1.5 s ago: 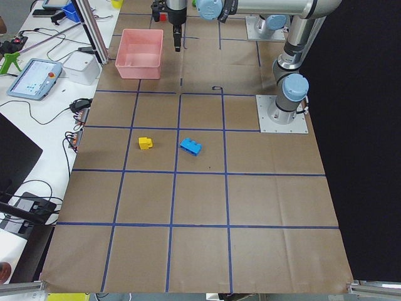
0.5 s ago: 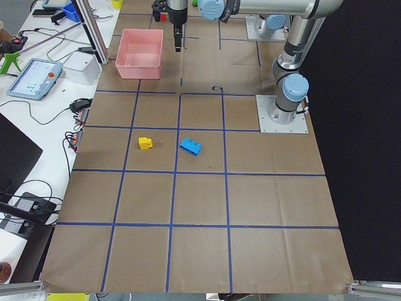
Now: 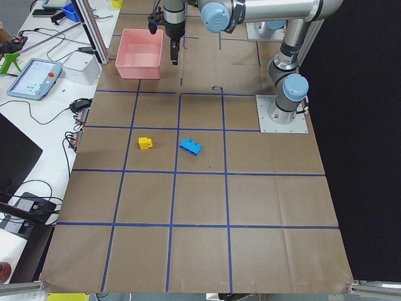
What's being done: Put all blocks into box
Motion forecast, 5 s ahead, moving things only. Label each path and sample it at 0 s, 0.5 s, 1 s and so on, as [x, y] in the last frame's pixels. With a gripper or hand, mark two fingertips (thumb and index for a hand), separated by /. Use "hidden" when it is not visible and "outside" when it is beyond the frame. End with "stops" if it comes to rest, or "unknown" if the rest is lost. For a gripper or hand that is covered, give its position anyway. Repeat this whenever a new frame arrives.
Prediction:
robot's left gripper: [175, 68]/[177, 53] [181, 105]/[189, 89] [181, 114]/[195, 101] [179, 126]/[193, 114] [178, 138]/[190, 125] [180, 147]/[190, 133] [183, 149]/[193, 135] [182, 152]/[191, 139] [184, 152]/[193, 140] [185, 152]/[192, 141] [184, 151]/[191, 142]
robot's right gripper: outside outside outside outside outside [193, 1]/outside [195, 5]/outside [198, 6]/[197, 0] [200, 6]/outside [201, 6]/outside [201, 0]/outside

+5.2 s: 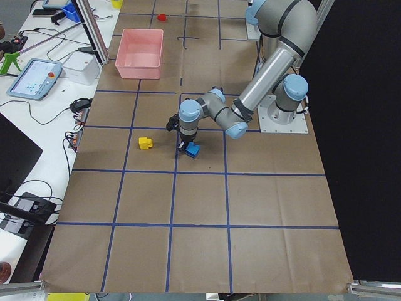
blue block: [190, 149] [180, 131] [171, 114] [161, 98] [153, 84] [144, 71] [139, 60] [141, 58] [143, 55] hidden hidden
green block: hidden hidden hidden [144, 12] [145, 29] [147, 45] [148, 56] stops
robot's left gripper: [184, 151]/[190, 142] [180, 144]/[186, 135] [169, 124]/[174, 113] [152, 97]/[155, 86] [137, 78]/[139, 68] [136, 70]/[137, 61] [138, 61]/[138, 53] [141, 56]/[142, 49] [140, 59]/[140, 51] [133, 51]/[134, 39] [132, 59]/[132, 46]
robot's right gripper: outside outside outside [141, 22]/[140, 19] [141, 36]/[139, 32] [143, 29]/[141, 23] [162, 5]/outside [170, 4]/outside [165, 13]/[168, 7] [163, 19]/[165, 12] [165, 21]/[166, 17]

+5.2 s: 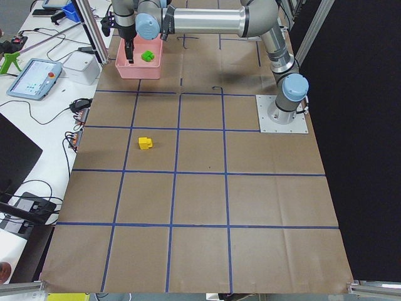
yellow block: [145, 143] [145, 143] [145, 143] [145, 143] [145, 143] [145, 143] [145, 143] [143, 137] [142, 132] [141, 108] [140, 76]
red block: hidden hidden [150, 18] [144, 26] [133, 37] [142, 51] [150, 65] stops
human hand: outside outside outside outside outside outside outside outside [7, 29]/[10, 25] [14, 27]/[18, 22] [26, 23]/[31, 17]
robot's left gripper: [133, 70]/[133, 56] [140, 110]/[141, 94] [142, 137]/[143, 119] [141, 147]/[141, 130] [145, 151]/[145, 135] [147, 152]/[147, 137] [147, 151]/[147, 140] [146, 147]/[146, 141] [141, 130]/[142, 124] [133, 85]/[134, 80] [138, 53]/[140, 48]
robot's right gripper: [165, 20]/[166, 17] [168, 10]/[168, 7] [162, 17]/[162, 14] [139, 34]/[139, 32] [137, 41]/[137, 36] [143, 37]/[143, 30] [160, 10]/[161, 1] outside outside stops

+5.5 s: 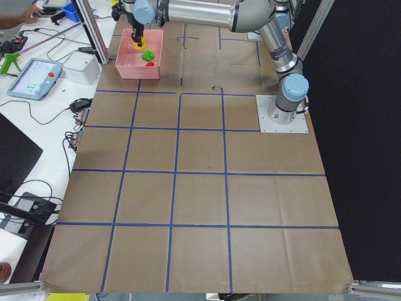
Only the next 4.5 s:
yellow block: [140, 43] [140, 51] [139, 59] [137, 63] stops
human hand: [37, 20]/[43, 12] [34, 22]/[39, 19] [32, 24]/[37, 23] [31, 26]/[36, 24] stops
robot's left gripper: [140, 50]/[141, 45] [140, 56]/[142, 52] [135, 51]/[139, 41] [141, 47]/[146, 36] [163, 49]/[169, 37] [174, 49]/[179, 37] [176, 49]/[180, 36] stops

